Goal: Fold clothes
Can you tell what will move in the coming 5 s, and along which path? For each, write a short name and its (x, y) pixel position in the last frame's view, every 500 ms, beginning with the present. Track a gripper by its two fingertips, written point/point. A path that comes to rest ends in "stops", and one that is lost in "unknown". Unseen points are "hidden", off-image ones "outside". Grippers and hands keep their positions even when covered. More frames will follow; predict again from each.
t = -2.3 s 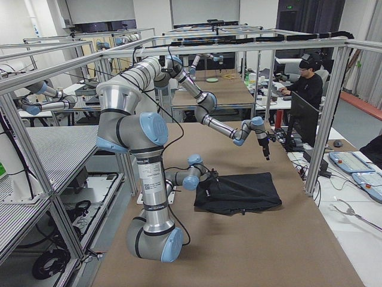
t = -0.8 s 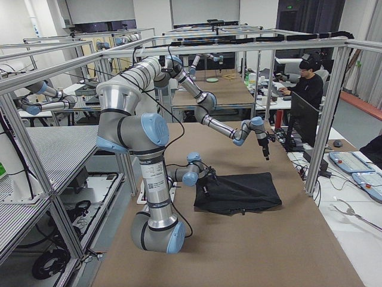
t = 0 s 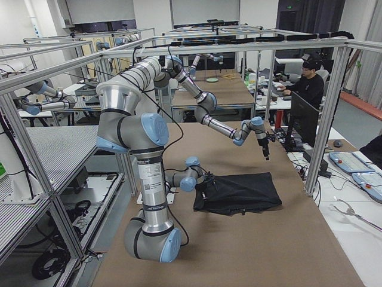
left gripper: (205, 202)/(205, 199) (209, 203)/(209, 201) (214, 204)/(214, 202) (231, 204)/(231, 202) (246, 209)/(245, 206) (253, 214)/(252, 211) (258, 217)/(257, 214) (264, 219)/(262, 216) (260, 213)/(259, 210) (252, 203)/(251, 200) (248, 201)/(248, 198)
right gripper: (267, 160)/(269, 159) (266, 160)/(268, 159) (265, 160)/(267, 159) (265, 161)/(267, 159) (265, 161)/(267, 160) (264, 161)/(266, 160) (264, 161)/(266, 160) (264, 161)/(266, 160) (251, 161)/(253, 159) (230, 160)/(232, 158) (218, 165)/(220, 163)

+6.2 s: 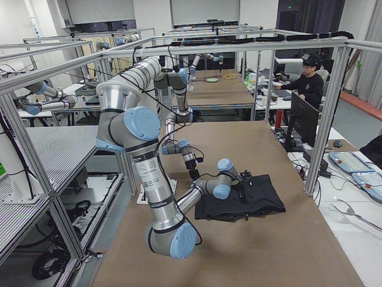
left gripper: (245, 204)/(247, 201) (239, 208)/(242, 204) (233, 211)/(237, 207) (225, 216)/(229, 211) (213, 221)/(218, 216) (208, 222)/(213, 216) (203, 222)/(209, 217) (202, 220)/(206, 216) (202, 218)/(204, 216) (201, 211)/(203, 210) (201, 200)/(202, 198)
right gripper: (195, 182)/(199, 179) (195, 182)/(199, 179) (195, 182)/(199, 179) (195, 182)/(199, 179) (195, 182)/(199, 179) (195, 182)/(199, 179) (196, 182)/(199, 179) (196, 182)/(199, 180) (197, 181)/(199, 180) (198, 177)/(199, 176) (200, 166)/(201, 165)

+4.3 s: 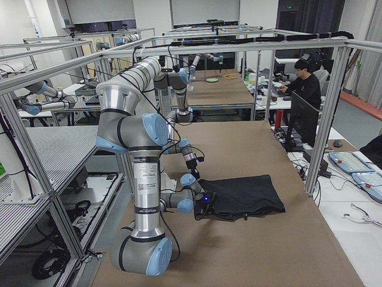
black garment: (238, 197) (234, 196) (229, 194) (228, 194) (232, 195) (237, 196) (238, 197) stops
left gripper: (202, 216)/(203, 215) (201, 205)/(202, 204) (200, 193)/(202, 192) (206, 189)/(207, 188) (222, 196)/(223, 195) (237, 204)/(239, 203) (239, 205)/(241, 203) (237, 205)/(240, 201) (234, 204)/(238, 199) (231, 203)/(235, 199) (236, 207)/(240, 203)
right gripper: (198, 181)/(199, 180) (199, 171)/(200, 170) (200, 161)/(202, 160) (208, 157)/(210, 156) (226, 163)/(227, 162) (243, 168)/(245, 167) (250, 170)/(252, 169) (253, 171)/(255, 169) (256, 171)/(259, 169) stops

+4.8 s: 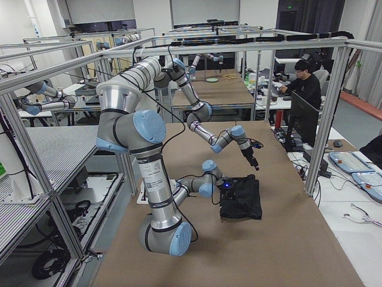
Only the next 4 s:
left gripper: (229, 203)/(233, 199) (244, 210)/(247, 206) (257, 216)/(260, 213) (258, 217)/(260, 214) (259, 218)/(261, 215) (278, 244)/(280, 241) (297, 269)/(299, 267) outside outside
right gripper: (257, 171)/(259, 169) (256, 171)/(259, 169) (256, 171)/(258, 169) (255, 169)/(257, 168) (254, 168)/(256, 166) (252, 152)/(254, 151) (248, 132)/(249, 131) (238, 116)/(240, 115) (227, 108)/(229, 107)

